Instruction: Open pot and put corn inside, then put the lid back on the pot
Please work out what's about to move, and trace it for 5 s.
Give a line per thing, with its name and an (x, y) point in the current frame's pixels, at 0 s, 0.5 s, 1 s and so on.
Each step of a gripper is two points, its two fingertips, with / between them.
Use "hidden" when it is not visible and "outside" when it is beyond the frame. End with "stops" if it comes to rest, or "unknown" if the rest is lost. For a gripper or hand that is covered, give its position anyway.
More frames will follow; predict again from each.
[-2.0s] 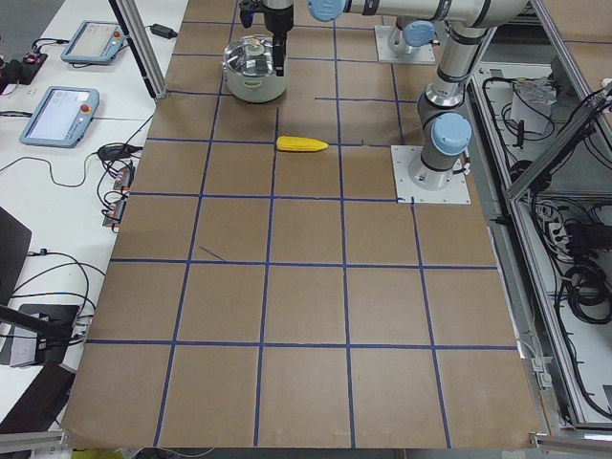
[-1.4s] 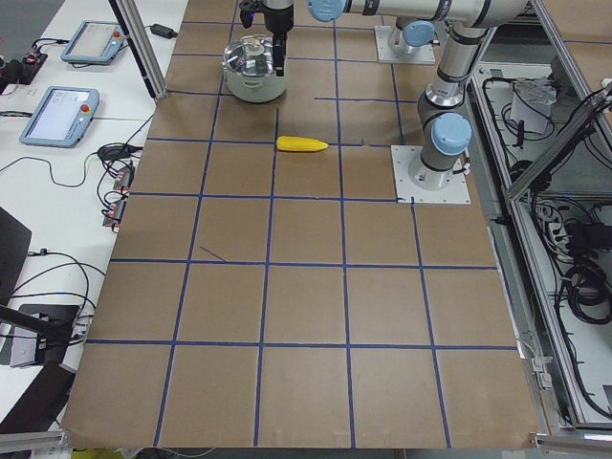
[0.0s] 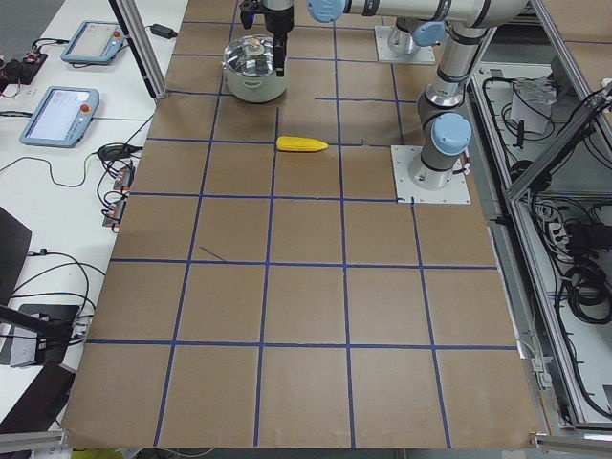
robot's left gripper: (281, 78)/(283, 59) (281, 78)/(283, 59) (280, 78)/(283, 59) (280, 78)/(282, 59) (280, 78)/(283, 59) (280, 78)/(282, 59) (280, 78)/(282, 59) (280, 79)/(283, 60) (280, 78)/(282, 60) (279, 78)/(281, 59) (281, 96)/(284, 76)
robot's right gripper: (280, 16)/(277, 1) (269, 36)/(266, 21) (270, 46)/(266, 32) (269, 50)/(265, 36) (266, 53)/(262, 38) (264, 56)/(261, 41) (263, 55)/(260, 42) (260, 52)/(258, 42) (260, 52)/(258, 44) (258, 47)/(256, 39) (254, 23)/(251, 15)

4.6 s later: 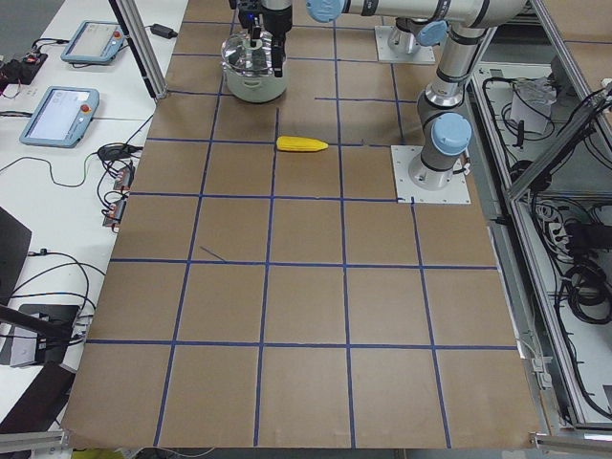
yellow corn cob: (301, 144) (301, 144) (301, 144) (301, 144) (300, 142) (299, 140) (283, 107) (264, 66) (256, 46) (256, 52) (256, 59)
robot's left gripper: (279, 79)/(281, 60) (281, 106)/(284, 86) (283, 143)/(286, 124) (294, 153)/(296, 135) (294, 155)/(295, 138) (291, 149)/(291, 140) (276, 122)/(275, 117) (256, 74)/(256, 68) (247, 54)/(248, 49) (249, 59)/(250, 55) (248, 66)/(249, 61)
robot's right gripper: (257, 44)/(255, 36) (253, 13)/(250, 5) outside outside outside outside outside outside outside outside outside

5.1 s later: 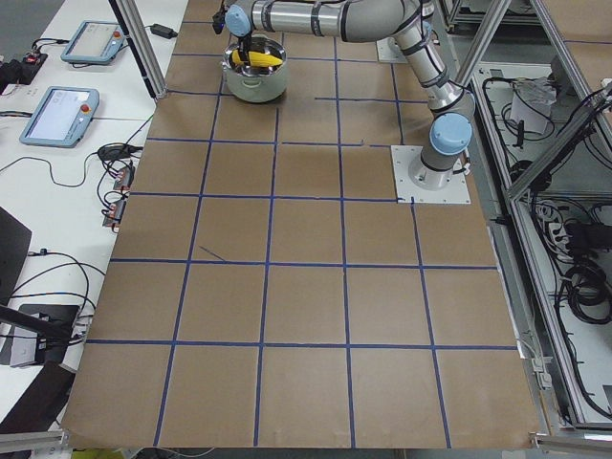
glass pot lid: hidden hidden hidden hidden hidden (256, 26) (255, 37) (254, 47) (253, 53) stops
robot's left gripper: (248, 67)/(249, 61) (246, 71)/(249, 56) (241, 66)/(243, 50) (242, 67)/(245, 50) (269, 60)/(270, 41) (276, 64)/(275, 46) (287, 70)/(285, 52) (288, 73)/(288, 55) stops
robot's right gripper: outside outside outside outside (264, 5)/outside (259, 24)/(259, 16) (259, 36)/(259, 28) (260, 45)/(259, 36) (258, 48)/(257, 40) stops

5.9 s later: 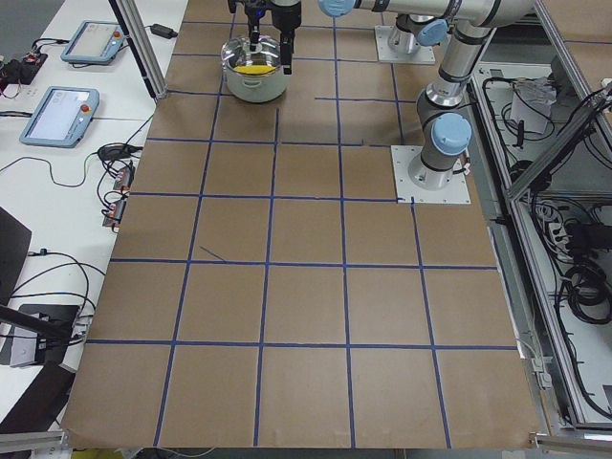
robot's right gripper: (257, 49)/(256, 41) (258, 49)/(257, 41) (258, 50)/(257, 42) (258, 50)/(257, 42) (259, 50)/(258, 42) (260, 50)/(259, 42) (259, 49)/(258, 39) (253, 35)/(252, 23) (256, 2)/outside outside outside

